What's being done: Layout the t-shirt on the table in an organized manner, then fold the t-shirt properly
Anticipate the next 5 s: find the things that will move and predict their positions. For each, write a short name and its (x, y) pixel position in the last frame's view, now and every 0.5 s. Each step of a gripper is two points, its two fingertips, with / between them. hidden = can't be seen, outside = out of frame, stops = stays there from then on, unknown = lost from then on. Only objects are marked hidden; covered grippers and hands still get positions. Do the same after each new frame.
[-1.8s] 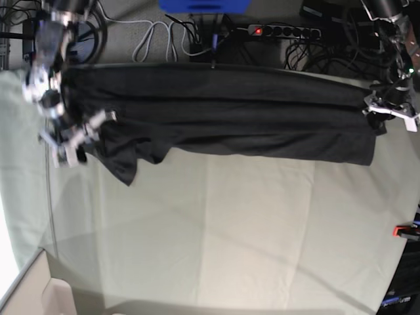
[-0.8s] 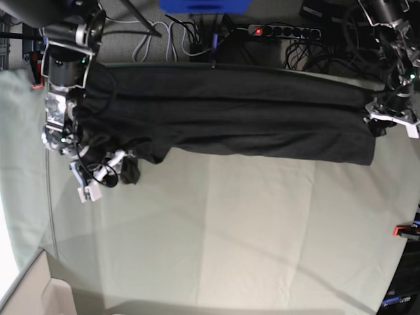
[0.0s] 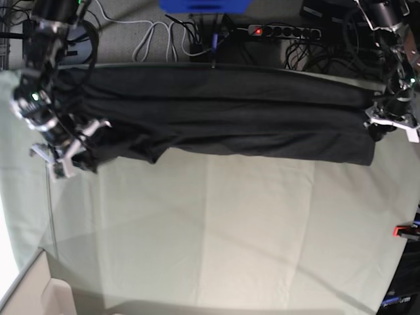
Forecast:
black t-shirt with colourful print: (211, 114) (211, 112) (211, 112) (211, 112) (211, 112) (211, 111) (211, 111) (206, 111) (185, 111) (176, 110) (172, 110)
robot's left gripper: (387, 130)/(375, 137) (386, 129)/(374, 137) (387, 129)/(375, 137) (387, 128)/(375, 136) (392, 132)/(373, 143) (377, 132)/(357, 143) (369, 134)/(367, 135) (353, 151)/(350, 152) (243, 147)/(240, 146) (194, 136)/(191, 135) (184, 134)/(164, 123)
robot's right gripper: (90, 165)/(89, 165) (77, 113)/(75, 113) (69, 100)/(68, 100) (84, 89)/(76, 89) (67, 97)/(51, 95) (67, 96)/(52, 94) (67, 98)/(51, 96) (67, 97)/(52, 96) (64, 98)/(48, 97) stops

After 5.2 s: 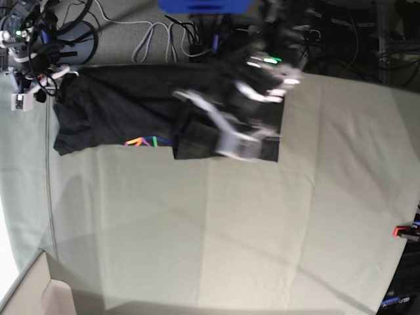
black t-shirt with colourful print: (171, 110) (171, 110) (171, 110) (171, 110) (171, 110) (171, 110) (172, 110) (176, 112) (211, 113) (222, 114) (226, 115)
robot's left gripper: (210, 154)/(196, 148) (199, 106)/(191, 100) (179, 118)/(170, 109) (301, 149)/(291, 146) (313, 146)/(303, 144) (317, 148)/(307, 146) (344, 155)/(335, 154) (382, 157)/(373, 158) (412, 155)/(404, 157) outside outside/(416, 121)
robot's right gripper: (61, 99)/(45, 97) (61, 103)/(45, 101) (45, 114)/(28, 110) (84, 116)/(62, 112) (71, 115)/(51, 110) (81, 114)/(61, 108) (86, 114)/(82, 113) (83, 124)/(79, 124) (168, 122)/(164, 123) (246, 126)/(243, 128) (260, 133)/(257, 136)

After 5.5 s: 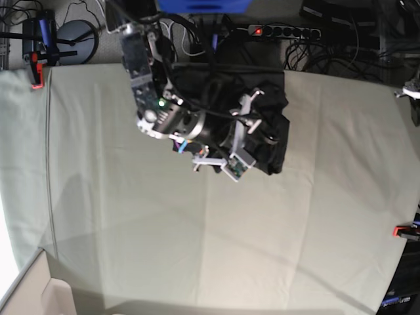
black t-shirt with colourful print: (231, 116) (231, 116) (232, 115) (234, 115) (233, 115) (232, 116) (225, 123) (200, 151) (190, 157) (190, 165) (191, 168)
robot's left gripper: outside/(415, 123) (417, 123)/(409, 126) (417, 120)/(410, 123) (392, 129)/(377, 134) (298, 134)/(273, 139) (263, 132)/(240, 131) (241, 141)/(236, 137) (183, 180)/(181, 172) (178, 181)/(177, 171) (176, 201)/(176, 185) (178, 201)/(182, 169)
robot's right gripper: (271, 139)/(253, 157) (208, 144)/(207, 144) (271, 73)/(270, 74) (216, 99)/(215, 100) (148, 101)/(129, 114) (143, 95)/(124, 108) (125, 101)/(106, 112) (96, 106)/(76, 114) (90, 106)/(69, 113) (95, 118)/(74, 125) (95, 117)/(74, 124)

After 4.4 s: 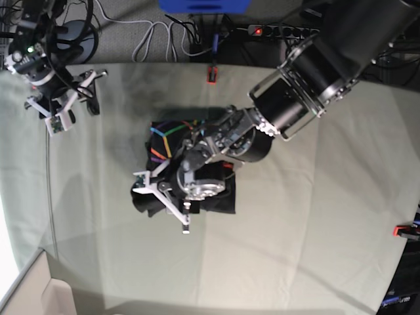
black t-shirt with colourful print: (190, 165) (191, 167) (192, 168) (192, 169) stops
robot's left gripper: (176, 201)/(176, 186) (179, 195)/(181, 173) (180, 218)/(185, 175) (180, 239)/(185, 195) (200, 235)/(193, 193) (209, 263)/(204, 216) (239, 219)/(229, 175) (241, 216)/(229, 176) (244, 245)/(231, 205) (285, 259)/(262, 226) (380, 193)/(346, 185)
robot's right gripper: (96, 112)/(75, 119) (95, 118)/(74, 125) (95, 117)/(74, 124) (95, 117)/(74, 124) (95, 116)/(74, 122) (94, 115)/(73, 122) (99, 117)/(78, 124) (97, 115)/(76, 122) (97, 115)/(76, 121) (99, 118)/(78, 124) (130, 136)/(109, 145)

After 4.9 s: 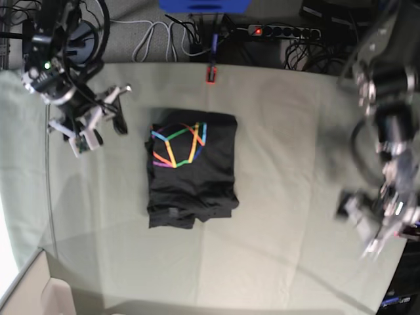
robot's left gripper: (371, 226)/(337, 216) (378, 154)/(341, 143) (374, 141)/(338, 129) (343, 187)/(304, 180) (264, 191)/(229, 179) (248, 216)/(213, 214) (304, 233)/(268, 232) (375, 160)/(338, 165) (371, 106)/(371, 106) (360, 46)/(359, 46) (296, 25)/(296, 25)
robot's right gripper: (123, 130)/(102, 139) (184, 141)/(165, 154) (181, 133)/(180, 134) (180, 123)/(179, 123) (180, 122)/(179, 122) (180, 122)/(179, 122) (180, 122)/(179, 123) (161, 145)/(160, 145) (91, 100)/(90, 100) (82, 38)/(82, 38) (134, 14)/(133, 14)

